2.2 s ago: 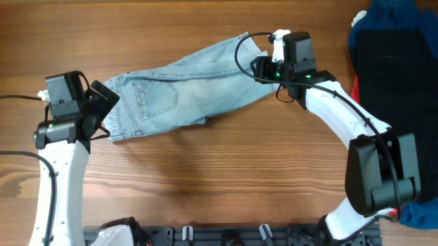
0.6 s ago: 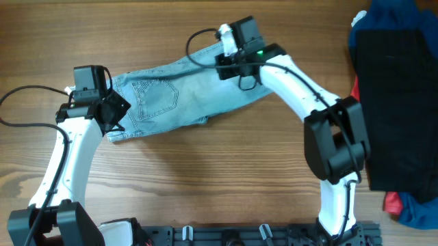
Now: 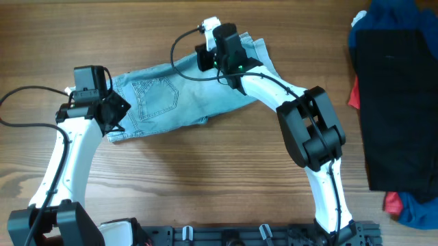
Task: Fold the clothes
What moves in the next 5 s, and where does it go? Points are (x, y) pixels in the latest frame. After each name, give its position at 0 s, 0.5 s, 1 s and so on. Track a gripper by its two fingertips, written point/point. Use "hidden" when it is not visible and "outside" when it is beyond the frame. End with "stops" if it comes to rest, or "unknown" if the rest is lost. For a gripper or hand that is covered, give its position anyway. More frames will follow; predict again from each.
light blue denim shorts: (192, 91) (192, 91) (192, 91) (192, 91) (186, 91) (165, 86) (151, 77) (170, 74) (181, 71) (184, 69) (186, 67)
robot's left gripper: (115, 113)/(116, 111) (120, 116)/(122, 114) (116, 111)/(138, 95) (105, 113)/(133, 103) (121, 109)/(122, 109) (95, 95)/(96, 95) (89, 71)/(90, 71) (141, 60)/(142, 60) (194, 55)/(196, 54) (177, 69)/(204, 57) (201, 69)/(231, 74)
robot's right gripper: (196, 45)/(196, 45) (247, 51)/(275, 48) (255, 72)/(255, 72) (256, 73)/(256, 73) (256, 78)/(256, 78) (233, 78)/(239, 76) (211, 61)/(211, 61) (212, 76)/(212, 76) (212, 76)/(212, 76) (234, 54)/(247, 54) (256, 49)/(274, 50)

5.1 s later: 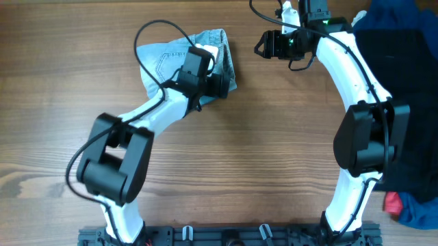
light blue denim shorts: (186, 67) (115, 67) (79, 71) (76, 74) (76, 74) (76, 68) (77, 58) stops
robot's left gripper: (200, 73)/(228, 80) (165, 64)/(194, 67) (76, 54)/(99, 35) (58, 88)/(90, 68) (64, 119)/(94, 102) (78, 96)/(105, 82) (80, 88)/(108, 74) (67, 67)/(101, 51) stops
robot's right gripper: (256, 49)/(274, 51) (256, 50)/(274, 51) (255, 52)/(273, 53) (254, 52)/(274, 54) (255, 56)/(274, 58) (254, 56)/(274, 58) (253, 55)/(280, 56) (276, 41)/(311, 42) (291, 28)/(313, 62) (307, 70)/(336, 83) (305, 126)/(327, 134)

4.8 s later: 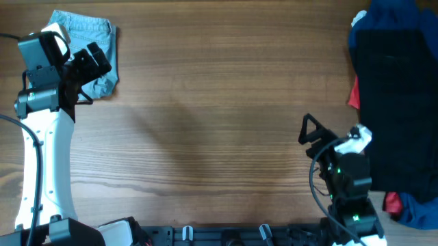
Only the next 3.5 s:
robot's left gripper: (68, 68)/(102, 52) (68, 68)/(102, 52) (68, 68)/(102, 52) (69, 77)/(103, 61) (91, 134)/(125, 124) (99, 137)/(130, 128) stops
robot's right gripper: (308, 118)/(327, 132) (299, 130)/(332, 126) stops

